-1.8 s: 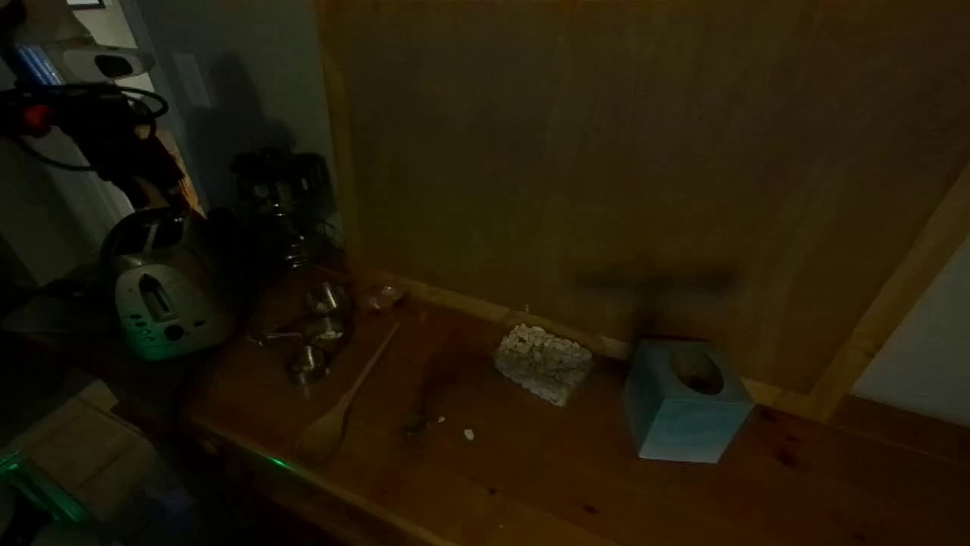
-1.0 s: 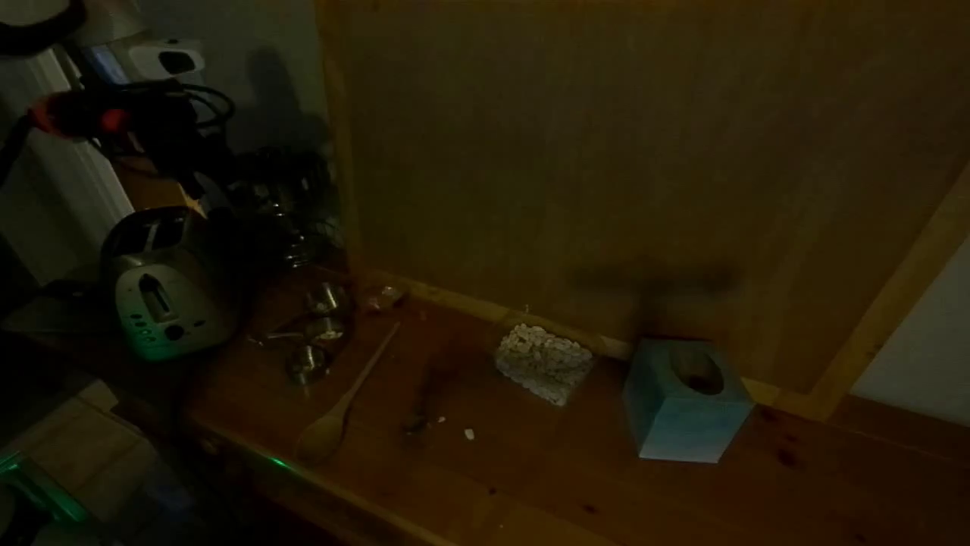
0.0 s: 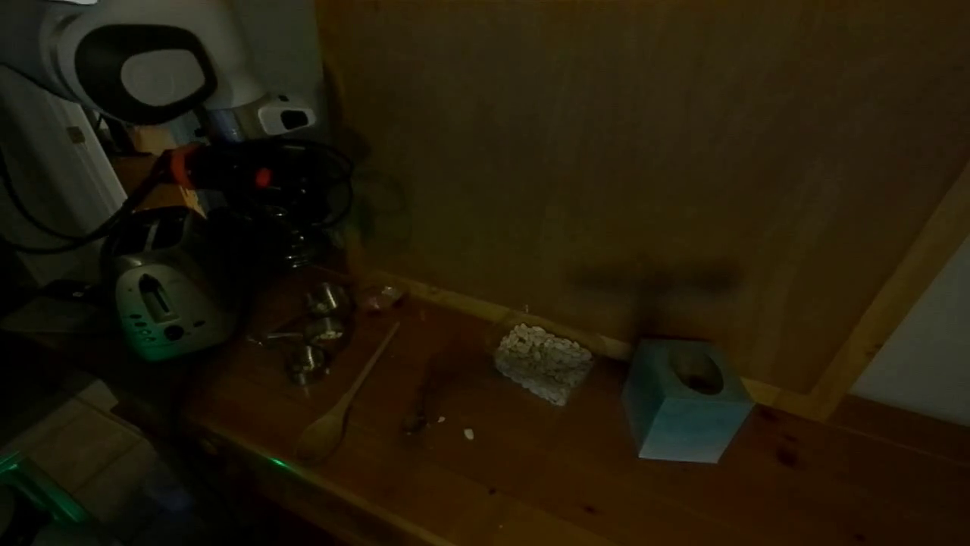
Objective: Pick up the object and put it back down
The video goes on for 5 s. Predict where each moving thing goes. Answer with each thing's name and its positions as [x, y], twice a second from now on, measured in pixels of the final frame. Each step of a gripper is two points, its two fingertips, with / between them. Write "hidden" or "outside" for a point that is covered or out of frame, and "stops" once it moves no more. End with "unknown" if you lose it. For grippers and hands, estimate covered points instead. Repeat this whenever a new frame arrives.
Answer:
gripper: [319, 238]/[271, 232] [363, 272]/[315, 267] [388, 280]/[341, 276] [400, 281]/[354, 277] [424, 300]/[382, 292] [440, 306]/[399, 297] [444, 316]/[416, 310] [433, 316]/[426, 315] [442, 315]/[439, 314] [462, 330]/[459, 329] [457, 323]/[454, 322]

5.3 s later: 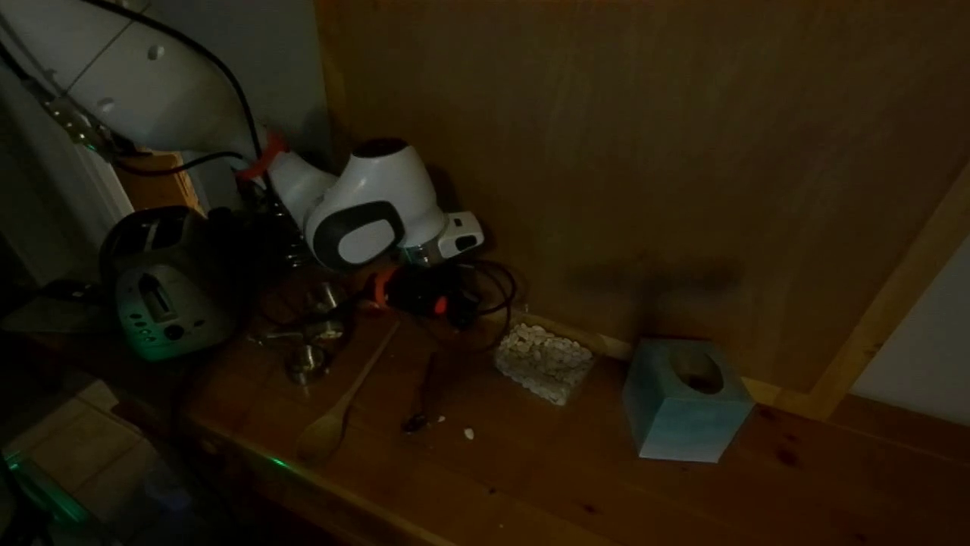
gripper: [463, 328]/[461, 327] [482, 351]/[479, 350] [462, 369]/[459, 368] [446, 388]/[444, 387] [434, 410]/[430, 409] [423, 416]/[419, 415] [420, 420]/[416, 419] [426, 423]/[410, 415] [426, 420]/[415, 416] [426, 420]/[416, 415] [443, 414]/[409, 401]

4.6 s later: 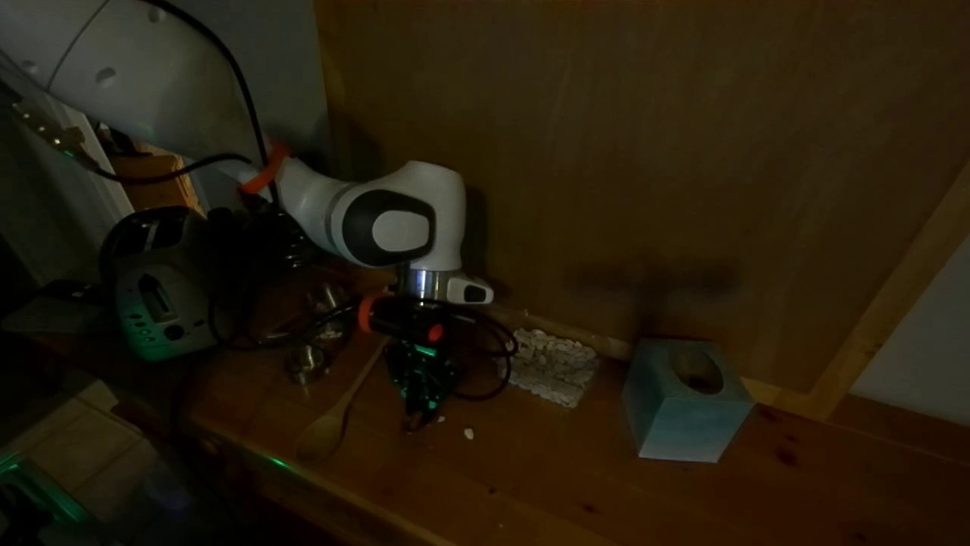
dark metal spoon: [420, 397] [420, 397] [420, 397] [420, 397] [420, 397] [421, 397] [424, 397] [420, 385] [412, 368] [404, 352] [396, 335]
gripper: [429, 420]/[414, 414] [446, 410]/[407, 394] [449, 383]/[405, 364] [461, 379]/[415, 362] [455, 389]/[414, 376] [447, 389]/[422, 382] [438, 387]/[434, 386] [435, 378]/[431, 377] [422, 347]/[418, 346] [415, 343]/[411, 342] [400, 329]/[395, 329]

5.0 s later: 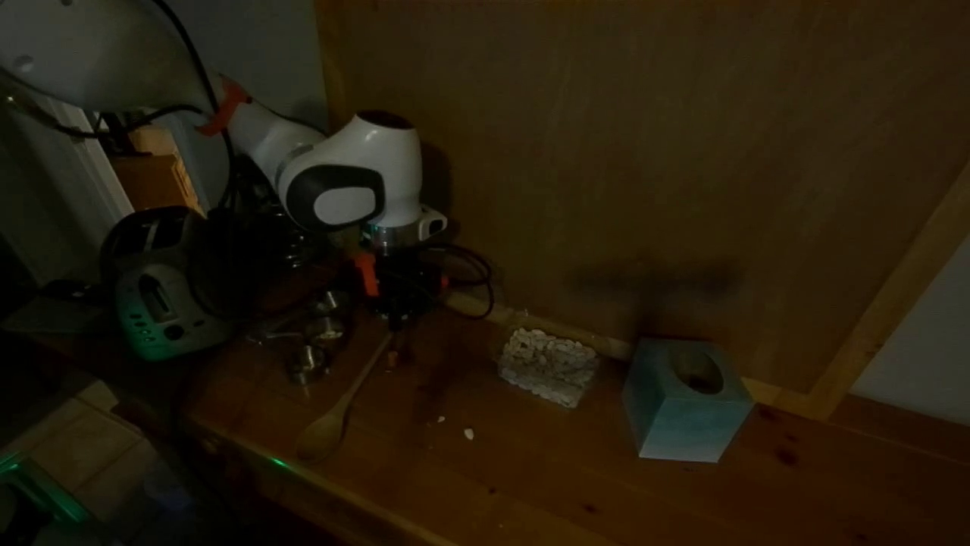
dark metal spoon: [396, 335] [353, 303] [330, 291] [318, 285] [313, 281] [307, 279] [297, 279] [286, 279] [280, 279] [284, 280] [321, 278]
gripper: [400, 329]/[395, 329] [350, 293]/[345, 293] [315, 278]/[310, 278] [304, 271]/[299, 272] [299, 264]/[295, 265] [303, 256]/[299, 257] [314, 250]/[309, 251] [312, 245]/[307, 245] [304, 239]/[299, 239] [307, 238]/[303, 239] [321, 231]/[317, 232]

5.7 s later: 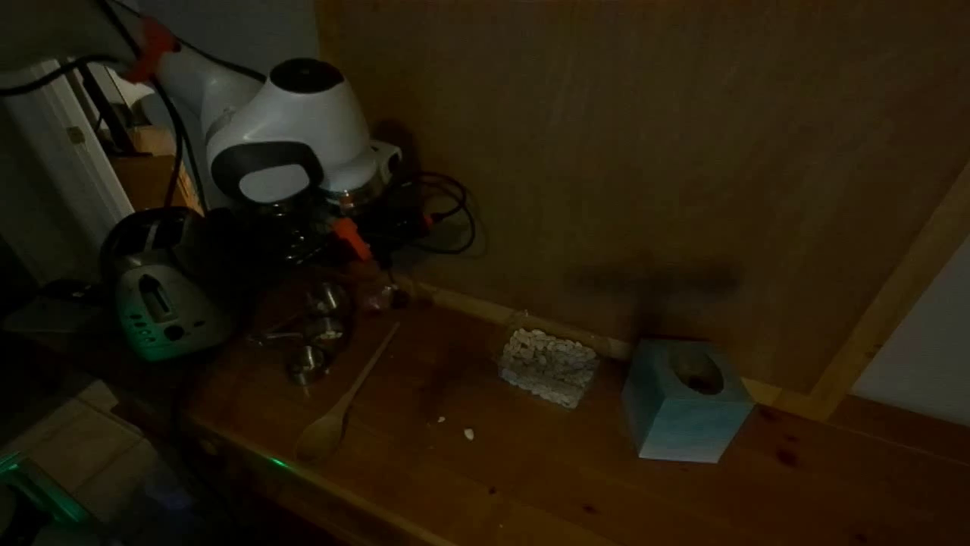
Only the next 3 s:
dark metal spoon: [382, 273] [398, 322] [408, 359] [411, 373] [416, 381] stops
gripper: [389, 264]/[385, 265] [413, 328]/[409, 329] [410, 347]/[405, 348] [414, 364]/[409, 364] [420, 372]/[415, 372] [434, 362]/[410, 364] [448, 317]/[399, 326]

